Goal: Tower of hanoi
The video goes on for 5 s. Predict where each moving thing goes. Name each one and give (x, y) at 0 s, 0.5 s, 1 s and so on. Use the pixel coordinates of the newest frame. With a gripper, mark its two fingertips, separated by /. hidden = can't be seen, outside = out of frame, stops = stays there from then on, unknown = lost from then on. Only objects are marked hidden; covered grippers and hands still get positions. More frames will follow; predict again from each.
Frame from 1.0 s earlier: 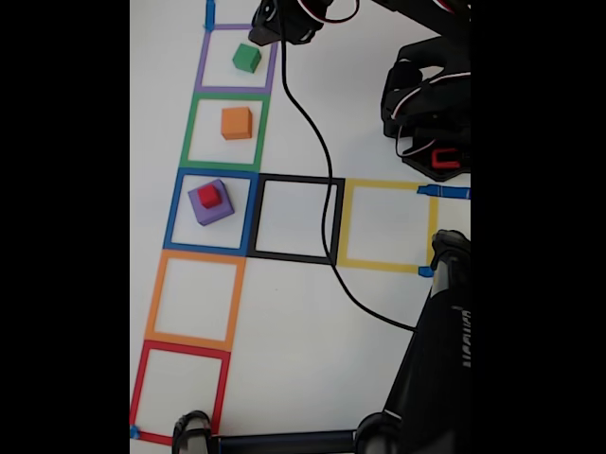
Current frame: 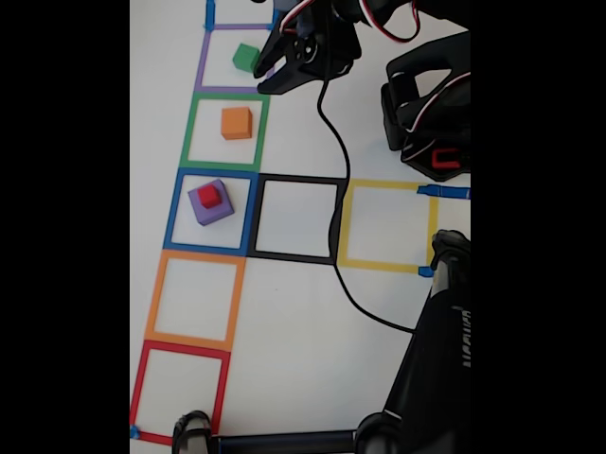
small red cube: (209, 196) (209, 196) (209, 196) (209, 196) (209, 196) (209, 196) (209, 195) (209, 194) (218, 160) (229, 115) hidden
black robot gripper: (255, 76)/(259, 91) (236, 116)/(245, 147) (217, 156)/(231, 203) (209, 171)/(223, 218) (204, 178)/(216, 222) (199, 186)/(209, 225) (199, 187)/(206, 219) (200, 186)/(205, 210) (210, 151)/(212, 174) (223, 106)/(223, 131) outside

